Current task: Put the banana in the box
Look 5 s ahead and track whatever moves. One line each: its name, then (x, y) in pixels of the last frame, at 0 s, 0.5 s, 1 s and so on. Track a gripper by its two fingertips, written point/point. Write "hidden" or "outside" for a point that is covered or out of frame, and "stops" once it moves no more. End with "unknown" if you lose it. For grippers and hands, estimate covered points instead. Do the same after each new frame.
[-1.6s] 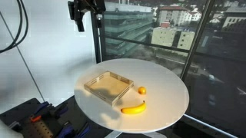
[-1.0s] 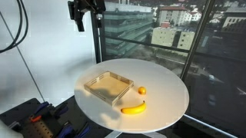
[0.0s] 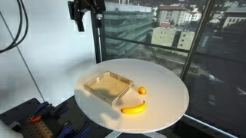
gripper: (98, 29)/(82, 32) (98, 29)/(82, 32) (100, 27)/(84, 31) (103, 25)/(86, 26) (101, 27)/(84, 26) (107, 27)/(89, 26) (123, 30)/(106, 30) (131, 37)/(115, 36) (136, 43)/(121, 41) (142, 51)/(127, 49) (146, 60)/(131, 57)

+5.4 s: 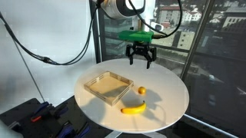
gripper: (147, 68)/(132, 65) (147, 74)/(132, 70) (147, 74)/(132, 70) (147, 74)/(132, 70) (147, 74)/(132, 69) (152, 75)/(137, 70) (154, 79)/(140, 74) (153, 81)/(141, 74) (154, 83)/(142, 76) (154, 87)/(144, 80) (152, 92)/(142, 85)

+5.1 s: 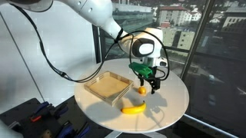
gripper: (152, 93)/(142, 86) (152, 97)/(142, 89) (152, 97)/(142, 89) (151, 97)/(142, 90) (149, 101)/(140, 93) (149, 104)/(139, 96) (146, 109)/(137, 100) (144, 111)/(135, 102) (143, 112)/(134, 103) (142, 115)/(133, 105) (142, 115)/(133, 106)

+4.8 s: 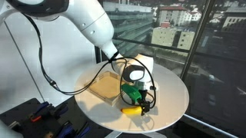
yellow banana: (135, 110) (135, 110) (135, 110) (135, 110) (135, 111) (135, 112) (136, 113) (136, 113) (137, 111) (137, 108) (137, 104)
gripper: (142, 115)/(133, 106) (142, 116)/(133, 106) (142, 116)/(133, 107) (142, 116)/(134, 107) (142, 116)/(134, 107) (142, 117)/(134, 108) (140, 116)/(136, 111) (140, 115)/(137, 111) (142, 113)/(138, 109) (143, 110)/(139, 106) (143, 106)/(139, 102)

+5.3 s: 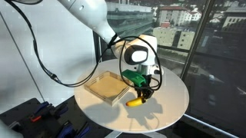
yellow banana: (138, 101) (134, 98) (130, 95) (127, 94) (125, 95) (124, 95) (123, 95) (123, 93) (123, 89) (121, 83) (118, 79)
gripper: (143, 103)/(139, 99) (139, 99)/(135, 96) (135, 96)/(131, 93) (131, 95)/(127, 92) (128, 96)/(124, 93) (128, 96)/(124, 93) (128, 96)/(124, 93) (128, 95)/(124, 92) (129, 90)/(125, 87) (126, 83)/(122, 81) (123, 78)/(118, 76)

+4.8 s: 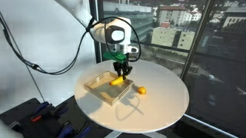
yellow banana: (119, 80) (116, 78) (113, 77) (112, 77) (113, 79) (113, 81) (113, 83) (114, 83) (114, 82) (114, 84) (114, 85)
gripper: (124, 80)/(120, 78) (121, 77)/(116, 75) (118, 76)/(113, 75) (116, 76)/(111, 75) (117, 78)/(112, 77) (116, 81)/(112, 80) (117, 82)/(113, 81) (119, 79)/(114, 79) (118, 81)/(113, 80) (118, 82)/(113, 82) (119, 82)/(112, 81)

